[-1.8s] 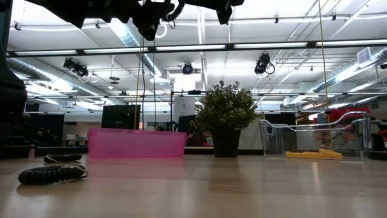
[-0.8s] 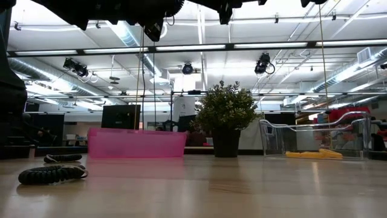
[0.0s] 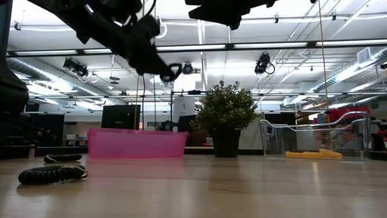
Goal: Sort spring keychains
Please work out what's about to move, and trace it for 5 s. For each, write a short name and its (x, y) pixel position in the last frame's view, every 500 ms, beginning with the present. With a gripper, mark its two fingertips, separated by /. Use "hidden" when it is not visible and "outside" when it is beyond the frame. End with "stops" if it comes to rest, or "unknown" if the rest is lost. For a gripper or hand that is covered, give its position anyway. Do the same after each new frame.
black coiled spring keychain: (171, 72) (141, 102) (138, 102) (141, 107) (142, 109) hidden hidden hidden hidden hidden hidden
left gripper: (174, 74)/(172, 77) (143, 102)/(140, 105) (140, 104)/(138, 106) (141, 105)/(139, 107) (141, 105)/(139, 107) (140, 105)/(137, 107) (140, 104)/(137, 107) (141, 103)/(138, 106) stops
right gripper: (185, 2)/(189, 15) (185, 2)/(188, 15) (185, 2)/(188, 14) (185, 2)/(188, 14) (185, 2)/(188, 13) (185, 0)/(187, 10) (210, 20)/(216, 25) (266, 8)/(260, 19) (303, 4)/(296, 16) (308, 24)/(301, 35) (305, 57)/(300, 64)

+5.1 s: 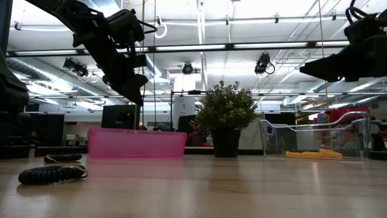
black coiled spring keychain: (53, 174) (53, 174) (53, 174) (53, 174) (53, 174) (53, 174) (53, 174) (55, 174) (61, 172) (67, 170) (107, 137)
left gripper: (143, 104)/(141, 107) (152, 103)/(147, 105) (160, 91)/(156, 98) (150, 76)/(138, 88) (136, 68)/(115, 83) (121, 93)/(101, 103) (107, 119)/(88, 124) (96, 139)/(79, 140) (90, 151)/(77, 152) (85, 163)/(75, 164) (118, 132)/(106, 135)
right gripper: (305, 64)/(299, 70) (309, 84)/(307, 87) stops

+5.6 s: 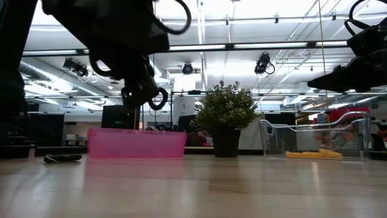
left gripper: (157, 93)/(144, 101) (163, 107)/(143, 115) (166, 113)/(146, 120) (166, 122)/(147, 126) (162, 121)/(150, 123) (152, 104)/(150, 107) (140, 94)/(137, 95) (109, 110)/(106, 112) (90, 127)/(86, 128) (76, 139)/(72, 140) (58, 151)/(54, 151)

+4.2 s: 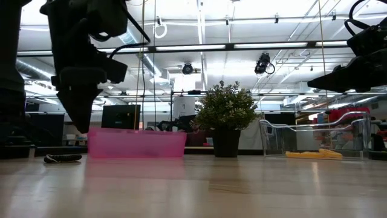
black coiled spring keychain: (63, 158) (63, 158) (65, 157) (71, 157) (71, 158) (67, 158) (67, 158) (67, 158) (65, 159) (90, 151) (141, 99)
left gripper: (86, 132)/(83, 133) (69, 144)/(65, 144) (57, 155)/(55, 154) (64, 161)/(63, 158) (67, 161)/(66, 158) (77, 145)/(75, 146) (91, 124)/(87, 125) (79, 138)/(64, 141) (70, 158)/(61, 158) (97, 149)/(93, 149) (148, 95)/(145, 98)

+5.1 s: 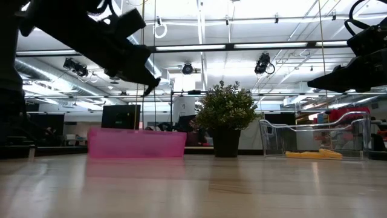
black coiled spring keychain: (152, 87) (148, 102) (144, 118) hidden hidden hidden hidden hidden hidden hidden hidden
left gripper: (158, 83)/(155, 85) (157, 101)/(149, 105) (156, 119)/(142, 124) (163, 122)/(144, 132) (171, 115)/(155, 126) (194, 96)/(191, 100) (197, 79)/(195, 83) (159, 48)/(158, 51) (128, 27)/(132, 35) (122, 39)/(127, 46) (116, 50)/(123, 57)

